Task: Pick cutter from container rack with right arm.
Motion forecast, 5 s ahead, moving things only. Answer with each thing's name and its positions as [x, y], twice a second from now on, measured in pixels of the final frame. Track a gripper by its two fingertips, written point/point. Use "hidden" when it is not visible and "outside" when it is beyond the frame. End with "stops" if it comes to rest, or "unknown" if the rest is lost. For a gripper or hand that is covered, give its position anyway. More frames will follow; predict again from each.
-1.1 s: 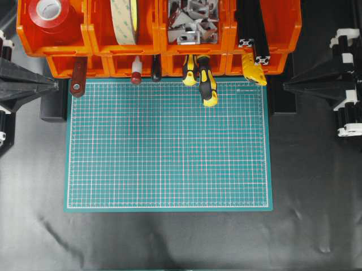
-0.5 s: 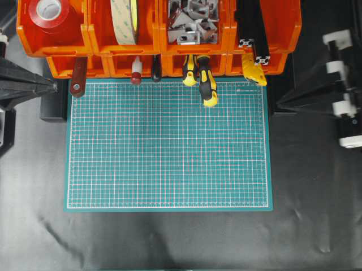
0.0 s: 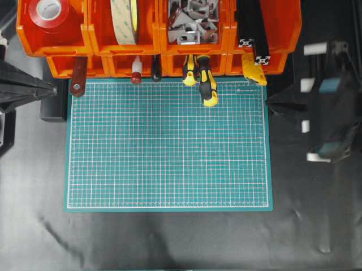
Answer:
yellow cutter knife: [250, 55] [250, 55] [250, 55] [250, 55] [250, 55] [249, 55] [249, 58] [258, 97] [251, 167] [204, 196] [177, 165]
robot's left gripper: [57, 88]/[57, 93] [43, 83]/[43, 88] [40, 83]/[39, 88] [36, 86]/[36, 91] [37, 87]/[36, 92] [37, 88]/[37, 93] [37, 88]/[37, 93] [37, 88]/[36, 93] [30, 86]/[29, 91] [28, 87]/[27, 92] [27, 88]/[26, 93]
robot's right gripper: [266, 117]/[265, 109] [261, 108]/[262, 101] [256, 127]/[260, 88] [247, 109]/[253, 73] [245, 100]/[251, 66] [242, 96]/[244, 79] [241, 97]/[243, 81] [249, 132]/[252, 115] [244, 216]/[245, 200] [206, 242]/[200, 231] [180, 198]/[172, 190]

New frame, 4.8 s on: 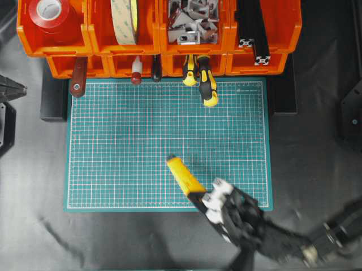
yellow cutter knife: [188, 181] [163, 144] [170, 148] [175, 148] [179, 148] stops
robot's left gripper: [27, 88]/[26, 93] [26, 87]/[25, 92] [26, 87]/[25, 92] [28, 89]/[27, 94] [26, 89]/[25, 93] [21, 88]/[21, 93] [20, 94]/[19, 99] [12, 95]/[11, 100] stops
robot's right gripper: [194, 220]/[186, 211] [170, 177]/[161, 167] [176, 179]/[167, 170] [183, 183]/[174, 173] [193, 197]/[174, 171] [196, 203]/[186, 165] [231, 184]/[225, 138] [270, 159]/[266, 110] [278, 152]/[274, 103] [277, 151]/[274, 103] unknown

